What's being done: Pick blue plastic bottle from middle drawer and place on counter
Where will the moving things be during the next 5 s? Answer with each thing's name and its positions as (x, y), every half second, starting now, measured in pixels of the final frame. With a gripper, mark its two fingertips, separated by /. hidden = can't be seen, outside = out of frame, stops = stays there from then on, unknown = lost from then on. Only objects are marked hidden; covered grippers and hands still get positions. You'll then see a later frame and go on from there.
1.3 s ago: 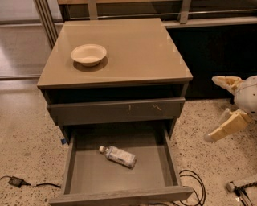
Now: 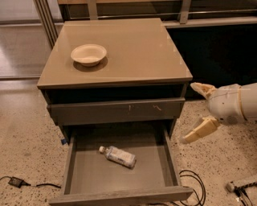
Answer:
robot gripper with yellow fingers: (191, 85)/(181, 141) (180, 93)/(169, 143) (169, 100)/(157, 144) (164, 104)/(153, 146) (156, 113)/(144, 149) (148, 123)/(133, 154) (144, 129)/(127, 159) (142, 127)/(127, 161) (140, 127)/(125, 162) (135, 129)/(122, 164) (129, 134)/(117, 169)

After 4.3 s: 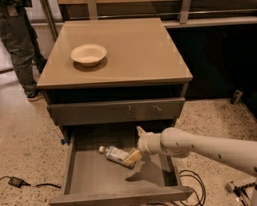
clear plastic bottle with blue label: (118, 157) (118, 157) (118, 157) (118, 157) (118, 157) (118, 157) (117, 157) (117, 157) (118, 156) (122, 151) (130, 139)
robot gripper with yellow fingers: (137, 127)/(123, 163) (131, 132)/(119, 167) (126, 137)/(115, 172) (125, 140)/(114, 174) (127, 141)/(115, 175) (125, 145)/(115, 171) (122, 149)/(116, 164) (122, 149)/(116, 164) (123, 148)/(117, 163) (128, 144)/(122, 159) (136, 132)/(131, 148)

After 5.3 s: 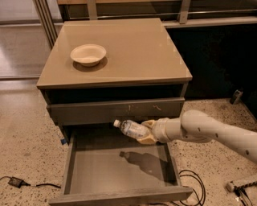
clear plastic bottle with blue label: (135, 130) (138, 122) (141, 116) (145, 112) (154, 98) (151, 95) (145, 85) (145, 70) (143, 64) (141, 62) (138, 60)
robot gripper with yellow fingers: (142, 124)/(137, 140) (144, 113)/(141, 132) (148, 106)/(146, 128) (152, 102)/(150, 125) (162, 85)/(160, 112) (160, 82)/(158, 109) (155, 70)/(154, 97) (153, 56)/(153, 81) (151, 51)/(150, 73) (147, 50)/(146, 71) (143, 49)/(142, 68)

